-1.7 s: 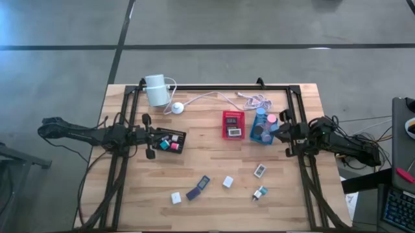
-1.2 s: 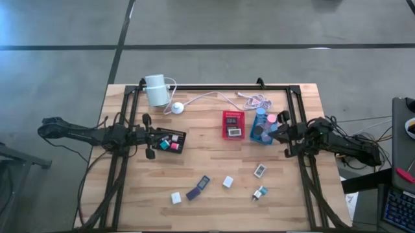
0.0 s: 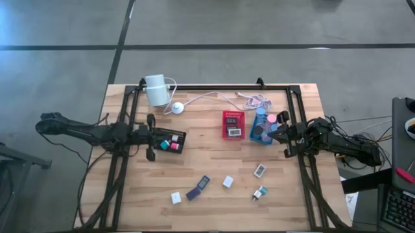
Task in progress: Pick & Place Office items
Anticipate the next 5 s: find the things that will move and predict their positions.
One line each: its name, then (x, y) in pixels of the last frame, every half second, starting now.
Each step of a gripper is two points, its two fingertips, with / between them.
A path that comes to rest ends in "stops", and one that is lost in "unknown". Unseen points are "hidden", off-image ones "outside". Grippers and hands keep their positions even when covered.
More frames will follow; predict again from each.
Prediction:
blue digital thermometer: (204, 183) (204, 183) (204, 183) hidden hidden hidden hidden (192, 154) (172, 131) (168, 130) (167, 128)
robot's left gripper: (172, 135)/(172, 136) (196, 159)/(196, 160) (201, 172)/(204, 180) (206, 175)/(212, 189) (200, 171)/(206, 185) (202, 175)/(206, 184) (209, 172)/(209, 179) (195, 149)/(195, 156) (174, 129)/(175, 135) (169, 128)/(170, 134) (169, 128)/(170, 134)

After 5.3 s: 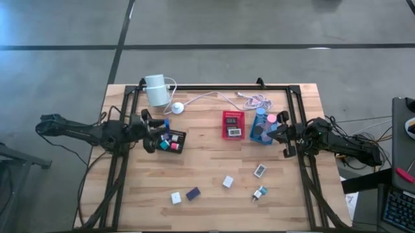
blue digital thermometer: (167, 124) (197, 118) (224, 117) hidden hidden hidden hidden (231, 131) stops
robot's left gripper: (168, 122)/(169, 128) (192, 111)/(194, 117) (223, 111)/(225, 117) (235, 121)/(237, 126) (234, 127)/(236, 132) (233, 124)/(236, 134) (215, 122)/(216, 133) (171, 124)/(171, 125) (162, 126)/(162, 126) (164, 129)/(164, 129) (165, 131)/(165, 131)

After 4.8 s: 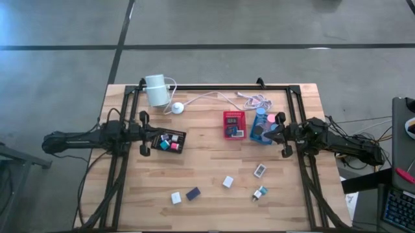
white wall charger: (228, 182) (228, 182) (228, 182) (228, 182) (228, 182) hidden hidden hidden (230, 168) (251, 147) (269, 137)
robot's right gripper: (264, 135)/(264, 135) (264, 136)/(264, 136) (253, 140)/(251, 135) (242, 171)/(236, 160) (230, 181)/(224, 170) (232, 187)/(224, 178) (231, 187)/(224, 179) (229, 184)/(225, 179) (226, 178)/(222, 172) (254, 150)/(252, 142) (271, 141)/(269, 134)

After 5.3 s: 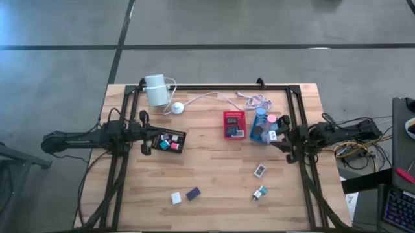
white wall charger: (272, 136) (270, 136) (265, 134) (243, 129) (201, 126) (178, 131) (176, 134) (173, 137) (176, 142) stops
robot's right gripper: (270, 142)/(268, 135) (268, 142)/(267, 135) (266, 140)/(264, 134) (244, 133)/(245, 126) (200, 130)/(200, 123) (178, 137)/(177, 131) (176, 140)/(176, 135) (177, 143)/(176, 134) (185, 136)/(184, 130) (233, 126)/(233, 126) (258, 131)/(258, 131)

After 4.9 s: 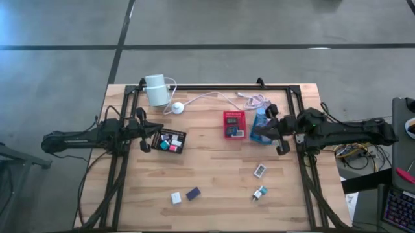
robot's right gripper: (256, 131)/(256, 131) (260, 133)/(260, 133) (258, 137)/(258, 137) (259, 138)/(259, 138) (256, 141)/(256, 141) (261, 148)/(260, 142) (258, 149)/(255, 139) (265, 163)/(261, 154) (265, 172)/(260, 164) (265, 175)/(260, 167) (260, 174)/(257, 168)

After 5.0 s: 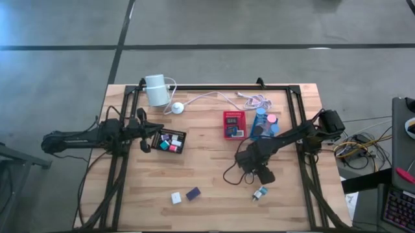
white digital thermometer: hidden hidden hidden hidden (229, 159) (240, 153) (254, 145) (268, 137) (267, 132) (265, 126) (265, 122)
robot's right gripper: (260, 174)/(257, 168) (251, 175)/(250, 169) (245, 177)/(241, 168) (243, 174)/(240, 169) (230, 168)/(227, 162) (249, 149)/(246, 142) (263, 143)/(261, 137) (266, 141)/(265, 135) (268, 140)/(267, 134) (267, 141)/(266, 135) (260, 126)/(261, 121)

